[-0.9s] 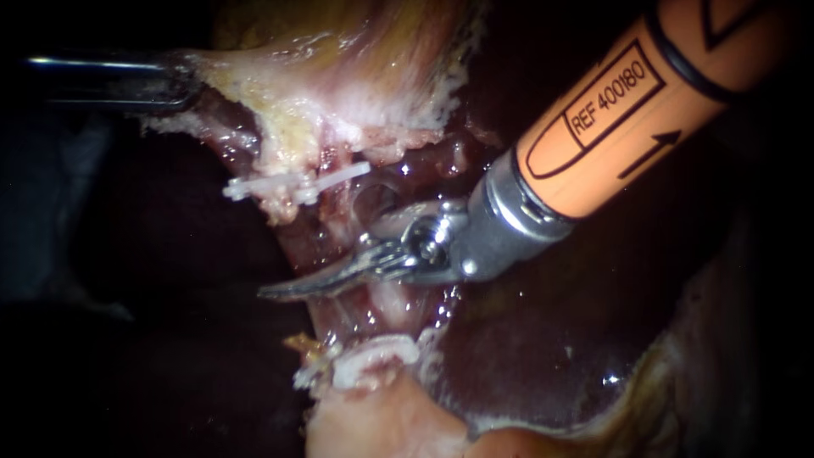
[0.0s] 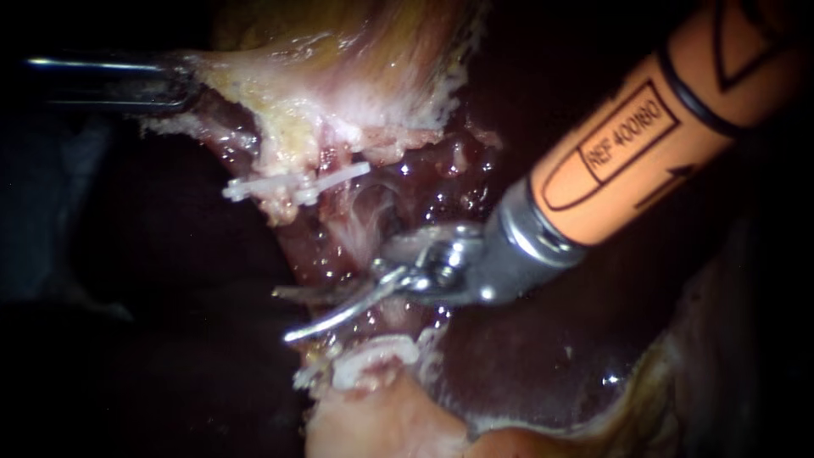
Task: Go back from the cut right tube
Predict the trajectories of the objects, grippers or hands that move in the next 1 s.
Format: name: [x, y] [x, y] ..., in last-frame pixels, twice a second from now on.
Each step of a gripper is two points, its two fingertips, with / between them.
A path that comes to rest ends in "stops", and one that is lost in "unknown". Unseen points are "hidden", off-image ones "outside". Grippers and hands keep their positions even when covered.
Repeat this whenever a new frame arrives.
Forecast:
right gripper: [272, 293]/[285, 338] [401, 240]/[412, 317] [491, 229]/[502, 310]

